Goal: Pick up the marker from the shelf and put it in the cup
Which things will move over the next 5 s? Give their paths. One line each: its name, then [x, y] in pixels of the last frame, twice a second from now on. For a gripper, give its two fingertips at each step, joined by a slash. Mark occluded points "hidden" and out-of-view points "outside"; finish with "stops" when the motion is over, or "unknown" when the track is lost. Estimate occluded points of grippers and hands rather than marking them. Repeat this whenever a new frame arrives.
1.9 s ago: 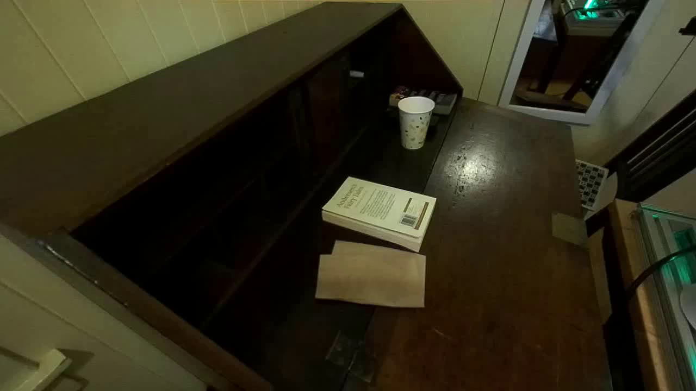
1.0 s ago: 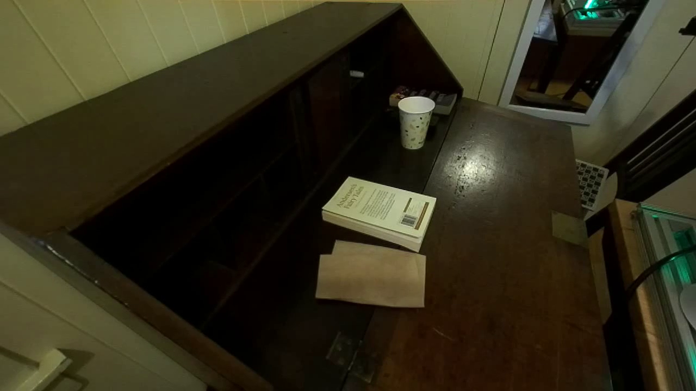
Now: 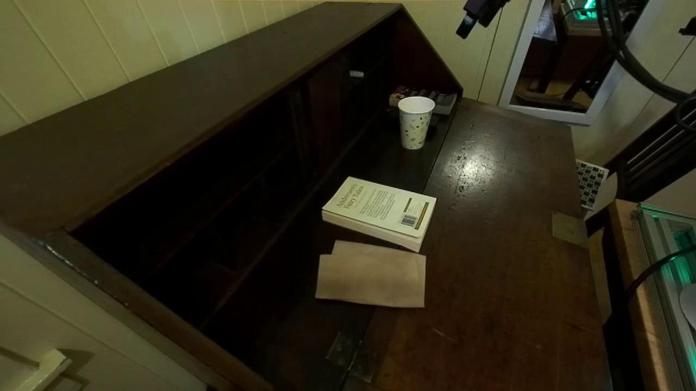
gripper: [482, 24]/[462, 34] [480, 23]/[460, 34] [463, 45]/[441, 52] [435, 46]/[413, 51] [413, 46]/[392, 53] [413, 46]/[393, 53] [403, 51]/[382, 57] [399, 56]/[378, 59] [395, 54]/[376, 58] [392, 58]/[374, 64] [386, 62]/[371, 69]

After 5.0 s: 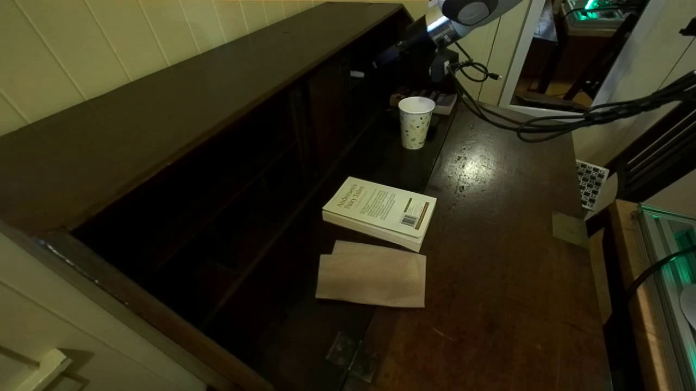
gripper: [386, 62]/[371, 69] [380, 69]/[365, 75] [373, 67]/[359, 73] [368, 68]/[354, 75] [366, 68]/[351, 75] [364, 69]/[350, 76] [359, 70]/[349, 76] [354, 72]/[350, 74] [354, 72]/[350, 74] [356, 72]/[351, 73] [366, 68]/[361, 68]

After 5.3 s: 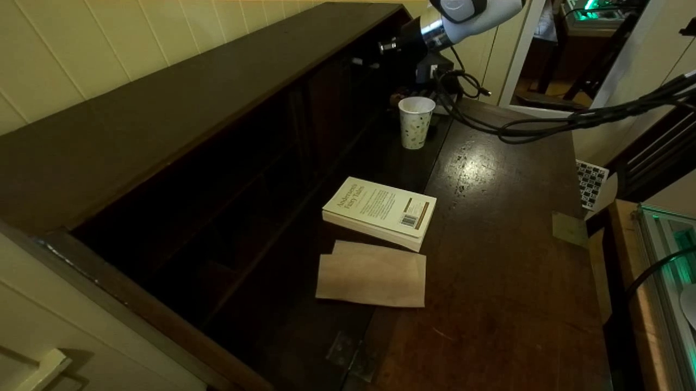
grey marker with black cap: [361, 62] [372, 64] [382, 66] [391, 68] [400, 67] [406, 58] [416, 50] [424, 51] [429, 64] [432, 74] [433, 84]
gripper: [373, 62]/[367, 62] [386, 67]/[380, 66] [395, 60]/[388, 59] [404, 70]/[397, 71] [415, 64]/[409, 65] [420, 57]/[415, 57] [430, 45]/[425, 44] [440, 45]/[436, 44] [445, 55]/[442, 54] [447, 62]/[444, 62] [449, 71]/[446, 71]

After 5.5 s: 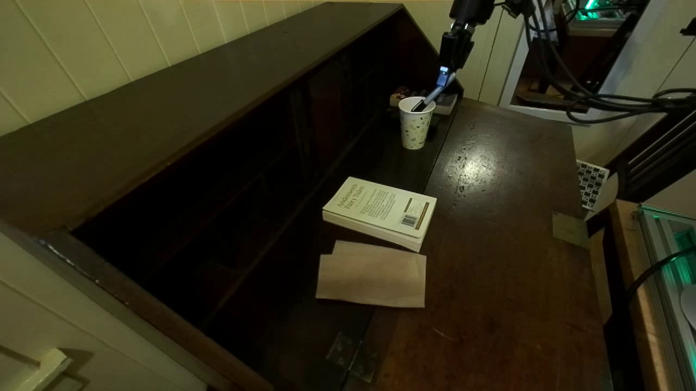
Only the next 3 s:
grey marker with black cap: [434, 95] [429, 106] [425, 110] [419, 113] stops
gripper: [446, 84]/[442, 84] [440, 95]/[436, 95] [437, 97]/[432, 98] [439, 93]/[428, 96] [440, 78]/[426, 82] [434, 59]/[421, 64] [436, 56]/[426, 63]

